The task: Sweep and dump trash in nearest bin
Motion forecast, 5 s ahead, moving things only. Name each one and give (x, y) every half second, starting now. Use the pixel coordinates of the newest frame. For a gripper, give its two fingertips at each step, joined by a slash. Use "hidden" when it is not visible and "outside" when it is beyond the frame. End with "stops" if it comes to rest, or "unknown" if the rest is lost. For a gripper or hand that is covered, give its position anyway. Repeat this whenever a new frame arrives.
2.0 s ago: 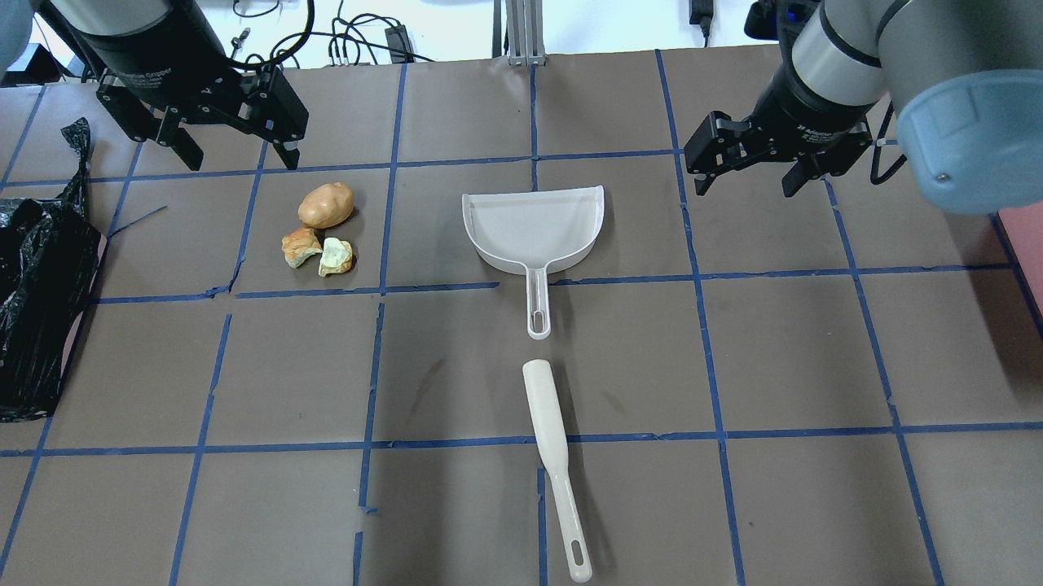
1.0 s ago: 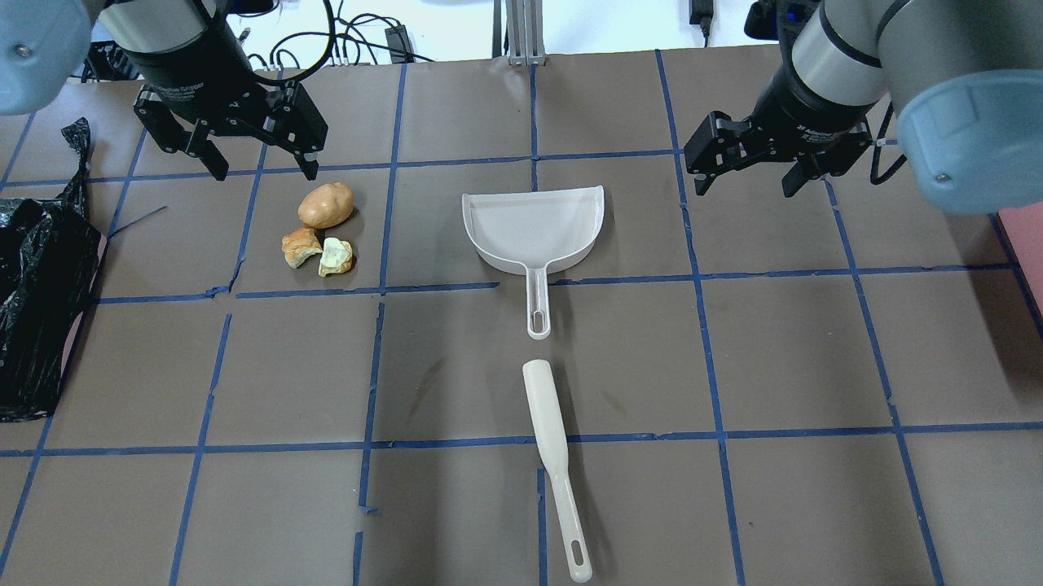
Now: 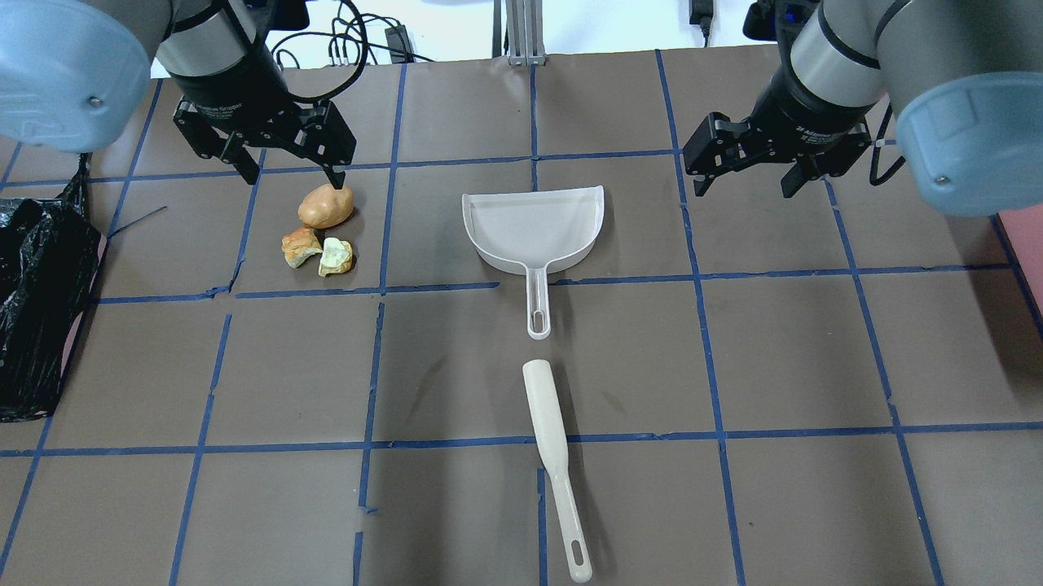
white dustpan: (535, 239) (535, 239) (535, 239) (535, 239) (535, 239) (535, 239) (535, 239) (535, 239) (535, 239) (534, 238) (525, 199)
robot's left gripper: (261, 180)/(339, 184) (261, 178)/(339, 183) (258, 176)/(335, 181) (296, 203)/(368, 206) (412, 214)/(475, 217) (473, 255)/(535, 257) (503, 285)/(564, 288) (507, 312)/(568, 315) (508, 320)/(569, 321) (516, 315)/(568, 316) (529, 300)/(551, 299)
robot's right gripper: (701, 189)/(782, 191) (665, 223)/(746, 227) (616, 280)/(696, 288) (616, 389)/(698, 399) (579, 457)/(661, 467) (560, 454)/(637, 462) (544, 475)/(620, 479) (527, 488)/(603, 486) (537, 504)/(610, 496) (542, 513)/(614, 504) (544, 514)/(615, 505)

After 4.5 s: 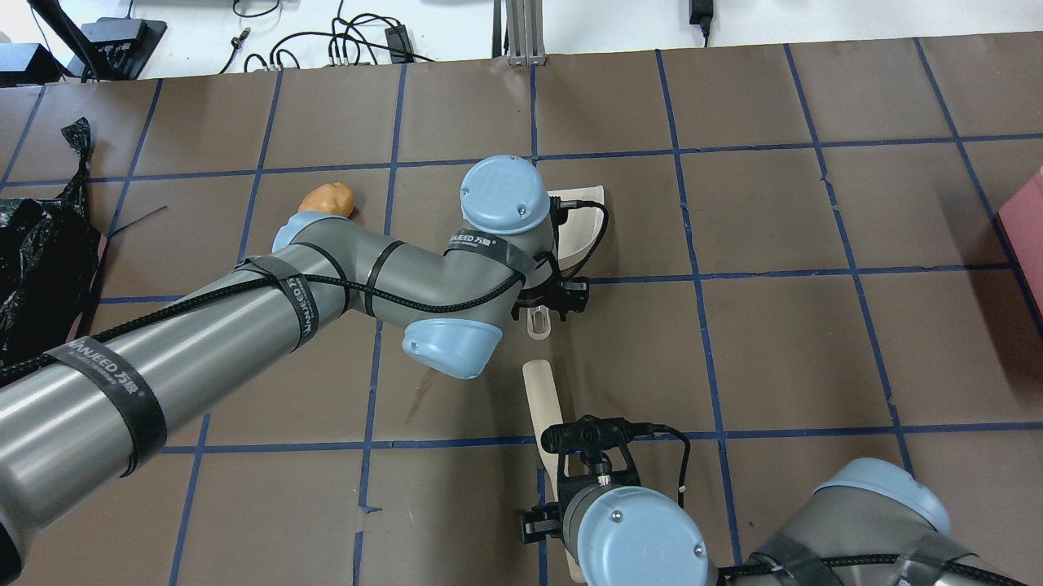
white dustpan: (535, 239) (525, 200) (510, 163) (436, 147) (353, 185) (252, 221) (189, 246) (191, 249) (212, 253) (228, 249) (236, 256)
white hand brush: (554, 462) (554, 462) (554, 462) (554, 462) (553, 463) (548, 460) (522, 420) (474, 349) (434, 282) (412, 233) (408, 229)
robot's left gripper: (515, 315)/(569, 316) (529, 301)/(551, 301) (489, 236)/(511, 234) (384, 217)/(406, 220) (260, 241)/(276, 253) (119, 261)/(127, 278) (58, 266)/(61, 285) (71, 263)/(73, 281) (91, 276)/(93, 292) (115, 274)/(118, 290) (123, 278)/(125, 294)
robot's right gripper: (542, 513)/(614, 504) (545, 514)/(615, 505) (536, 507)/(605, 501) (535, 505)/(605, 500) (540, 507)/(597, 502) (548, 506)/(567, 504) (519, 466)/(539, 464) (470, 394)/(490, 392) (426, 307)/(445, 306) (418, 265)/(436, 264) (420, 261)/(437, 260)

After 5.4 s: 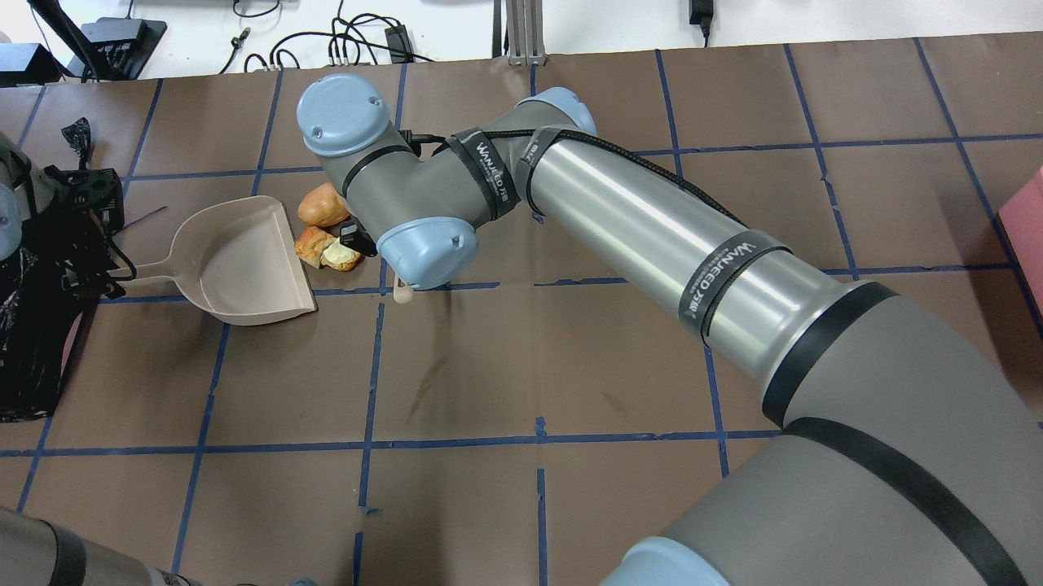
white hand brush: (388, 228) (382, 224) (376, 221) (372, 218) hidden (290, 269) (269, 269) (268, 265) (306, 253) (314, 268) (280, 277)
robot's left gripper: (120, 281)/(121, 297) (115, 286)/(115, 302) (122, 290)/(122, 306) (126, 292)/(127, 308) (126, 292)/(127, 308) (126, 292)/(127, 308) (127, 294)/(128, 310) (127, 294)/(128, 310) (129, 293)/(129, 309) (137, 288)/(138, 305) (138, 293)/(140, 309)
robot's right gripper: (400, 259)/(417, 258) (368, 268)/(385, 266) (371, 256)/(388, 252) (383, 242)/(399, 239) (362, 252)/(378, 249) (306, 300)/(323, 298) (253, 314)/(272, 312) (241, 322)/(261, 319) (317, 280)/(335, 276) (321, 304)/(339, 301) (278, 321)/(296, 318)

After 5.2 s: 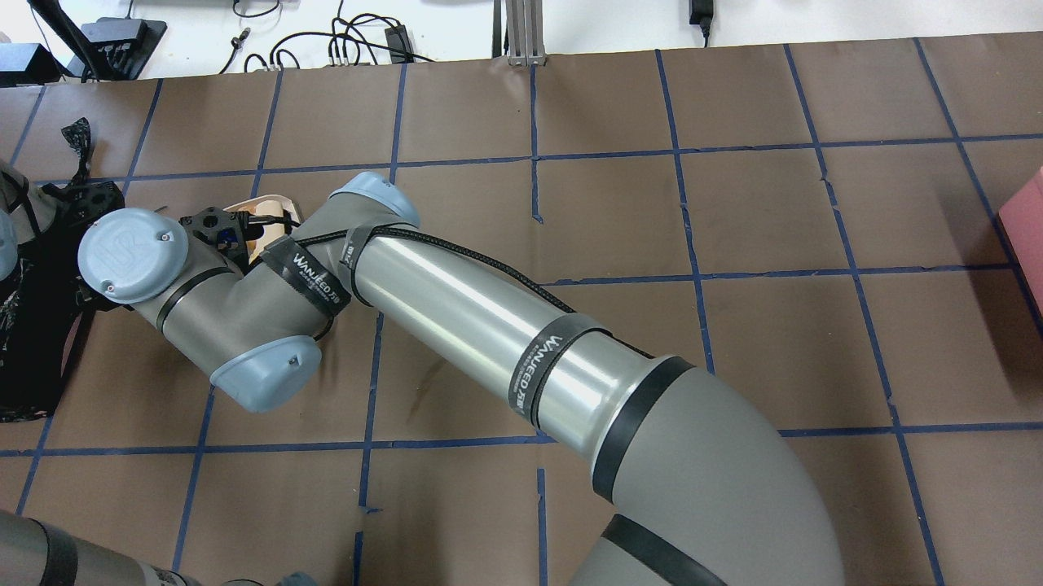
white dustpan: (241, 264) (241, 264) (239, 261) (215, 235) (152, 214) (76, 195) (22, 193) hidden hidden hidden hidden
white hand brush: (267, 277) (260, 259) (291, 225) (397, 165) (449, 208) (481, 288) (501, 368) (516, 424) (529, 436) (538, 435) (542, 436)
round brown bread roll: hidden hidden hidden (218, 186) (147, 196) (49, 210) hidden hidden hidden hidden hidden
orange-crusted bread chunk: hidden hidden hidden (244, 218) (180, 213) (92, 205) hidden hidden hidden hidden hidden
pale yellow bread chunk: hidden hidden hidden (220, 267) (162, 256) (85, 241) hidden hidden hidden hidden hidden
robot's left gripper: (137, 292)/(139, 308) (136, 292)/(138, 308) (134, 290)/(136, 306) (118, 279)/(122, 295) (74, 261)/(81, 277) outside outside outside outside outside outside
robot's right gripper: (264, 322)/(283, 320) (262, 303)/(280, 300) (296, 264)/(315, 260) (400, 208)/(418, 204) (479, 252)/(498, 249) (513, 336)/(534, 335) (491, 412)/(512, 414) (501, 463)/(522, 463) (519, 478)/(540, 477) (534, 474)/(554, 473) (532, 477)/(553, 476)

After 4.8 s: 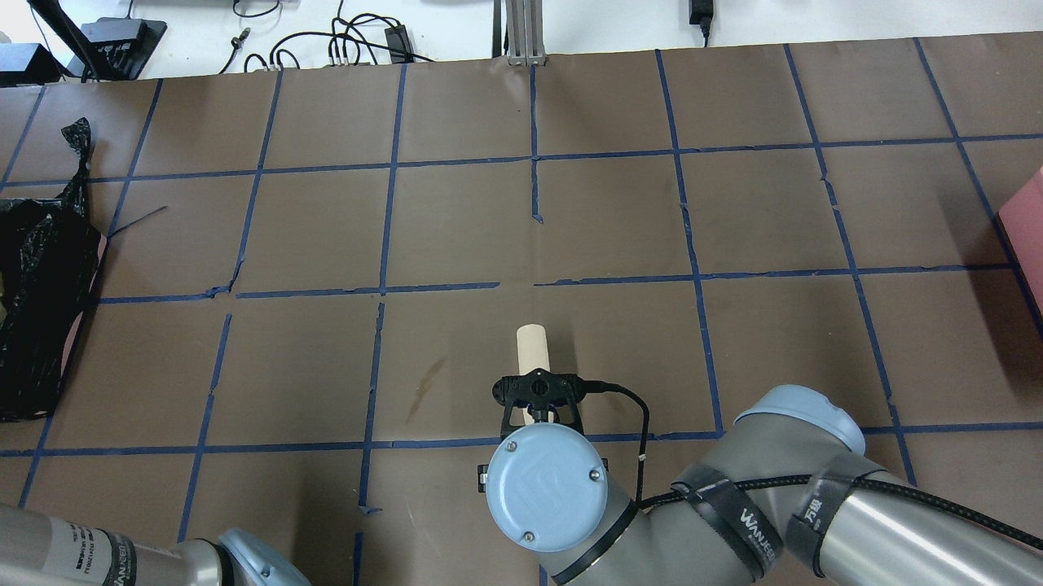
white dustpan: hidden hidden hidden hidden hidden (49, 154) (149, 135) (223, 115) (294, 114) (369, 124) (437, 136)
white hand brush: (543, 433) (542, 439) (541, 445) (542, 450) (540, 454) (536, 457) (538, 453) (542, 451) (545, 454) (548, 460) (551, 464)
robot's left gripper: outside outside outside outside outside outside (26, 183)/(37, 200) (125, 164)/(141, 178) (201, 175)/(222, 183) (306, 184)/(327, 188) (409, 208)/(429, 212)
robot's right gripper: (534, 474)/(554, 474) (531, 480)/(552, 480) (539, 489)/(558, 488) (537, 494)/(557, 493) (538, 494)/(558, 493) (531, 502)/(551, 501) (533, 497)/(553, 496) (538, 493)/(558, 492) (538, 495)/(557, 494) (527, 493)/(571, 492) (522, 471)/(580, 470)

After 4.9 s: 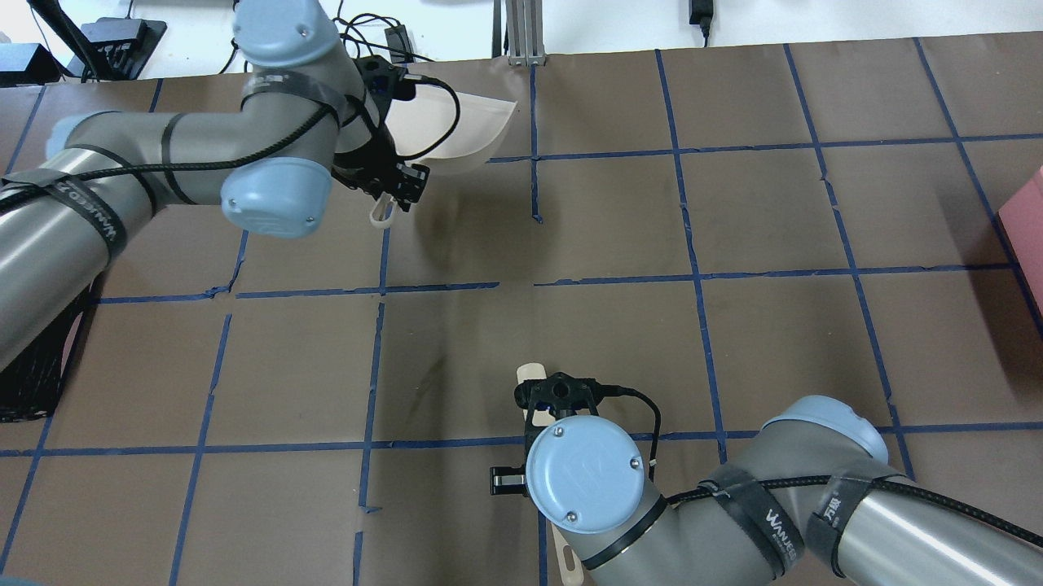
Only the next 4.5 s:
white dustpan: (429, 132) (469, 152) (510, 171) (540, 188) (541, 196) stops
robot's left gripper: (387, 202)/(408, 206) (461, 216)/(481, 221) (499, 234)/(519, 237) (520, 257)/(540, 259) (519, 265)/(541, 267) (482, 245)/(538, 250) (348, 215)/(415, 221) (235, 192)/(316, 198) (216, 195)/(302, 198) (214, 197)/(303, 198)
robot's right gripper: (523, 480)/(581, 479) (537, 416)/(609, 411) (648, 325)/(736, 321) (711, 250)/(807, 254) (715, 185)/(812, 189) (726, 176)/(821, 180) (748, 184)/(842, 193) (712, 189)/(798, 198) (705, 190)/(791, 198) (704, 190)/(790, 198)

